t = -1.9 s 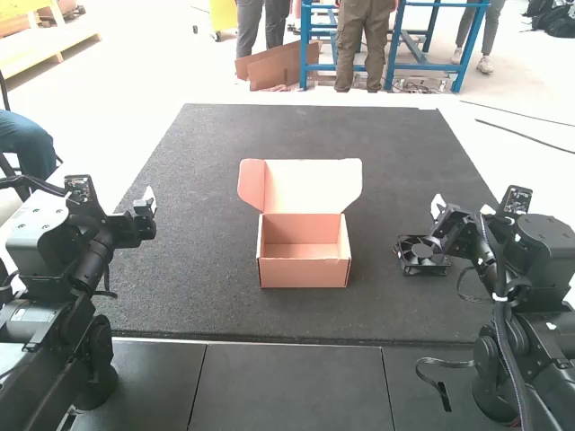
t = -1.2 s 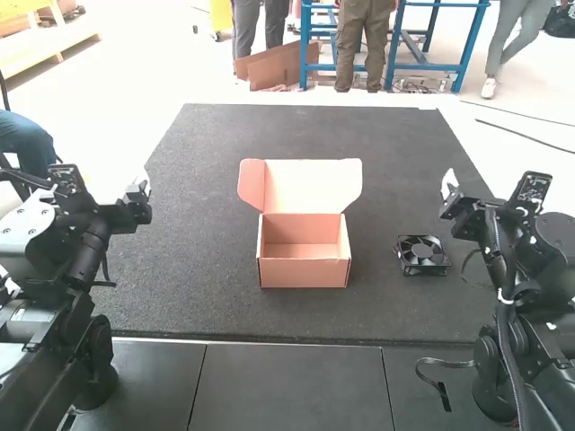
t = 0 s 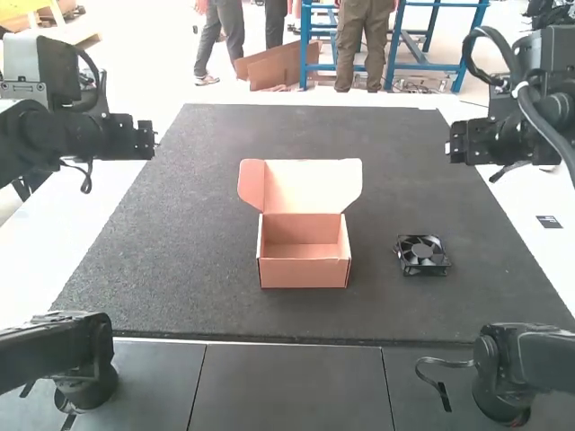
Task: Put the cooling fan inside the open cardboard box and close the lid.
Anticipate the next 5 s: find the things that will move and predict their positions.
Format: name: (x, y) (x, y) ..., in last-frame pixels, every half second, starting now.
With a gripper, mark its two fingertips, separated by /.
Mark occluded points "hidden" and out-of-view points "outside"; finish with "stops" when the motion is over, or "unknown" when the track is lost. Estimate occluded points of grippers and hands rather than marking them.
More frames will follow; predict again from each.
black cooling fan: (422, 255) (422, 255) (422, 255) (422, 255) (422, 255) (422, 255) (422, 255) (424, 254) (431, 225) (412, 182) (360, 166)
robot's left gripper: (107, 136)/(158, 131) (109, 168)/(160, 164) (109, 159)/(161, 154) (110, 158)/(161, 153) (111, 158)/(162, 152) (111, 158)/(162, 152) (111, 158)/(162, 152) (109, 152)/(160, 147) (108, 162)/(160, 156) (103, 165)/(156, 160) (103, 171)/(156, 165)
robot's right gripper: (452, 153)/(504, 147) (451, 191)/(497, 191) (458, 227)/(502, 230) (448, 241)/(490, 245) (442, 240)/(482, 244) (439, 244)/(477, 249) (436, 251)/(468, 253) (443, 255)/(443, 255) (447, 242)/(447, 242) (456, 175)/(456, 175) (379, 167)/(379, 167)

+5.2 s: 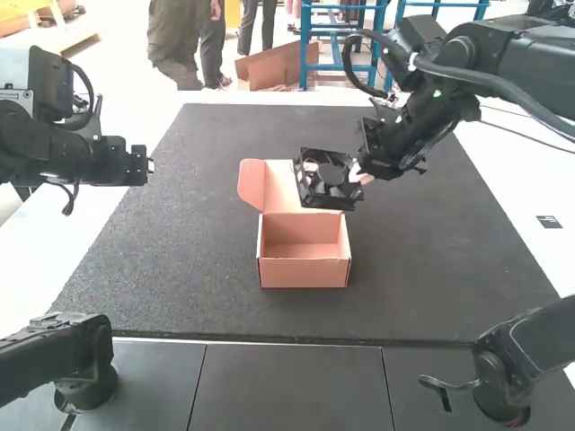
black cooling fan: (328, 180) (305, 203) (296, 216) (299, 241) (299, 252) stops
robot's left gripper: (103, 170)/(156, 165) (103, 166)/(156, 161) (103, 163)/(156, 157) (103, 158)/(156, 152) (121, 157)/(171, 153) (170, 155)/(214, 156) (181, 160)/(222, 160) (207, 166)/(247, 169) (212, 165)/(252, 168) (216, 166)/(255, 169) (221, 166)/(260, 170)
robot's right gripper: (354, 181)/(354, 181) (330, 202)/(330, 202) (317, 216)/(317, 216) (324, 236)/(324, 236) (279, 174)/(317, 178) (326, 161)/(365, 156) (337, 148)/(374, 148) (334, 153)/(367, 157) (340, 156)/(360, 159) (349, 161)/(354, 161) (351, 165)/(351, 165)

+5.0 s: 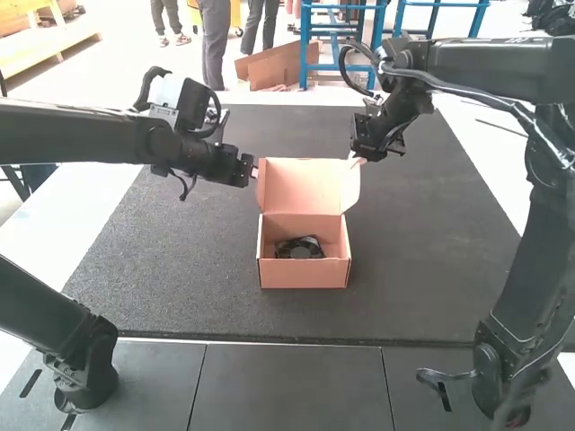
cardboard box with hinged lid: (305, 223) (305, 222) (304, 222) (303, 227) (303, 233) (304, 236) (304, 236) (304, 236) (303, 247) stops
robot's left gripper: (221, 166)/(260, 170) (229, 172)/(268, 178) (234, 180)/(273, 186) (230, 197)/(268, 204) (223, 207)/(262, 215) (206, 203)/(246, 212) (209, 145)/(252, 150) (247, 146)/(288, 156) (255, 194)/(293, 211) (258, 235)/(293, 257) (251, 100)/(296, 107)
robot's right gripper: (351, 165)/(351, 165) (349, 171)/(349, 171) (349, 186)/(349, 186) (347, 208)/(347, 208) (346, 227)/(346, 227) (340, 227)/(368, 231) (352, 181)/(388, 191) (402, 169)/(446, 169) (409, 155)/(453, 161) (402, 170)/(444, 179) (398, 158)/(439, 163)

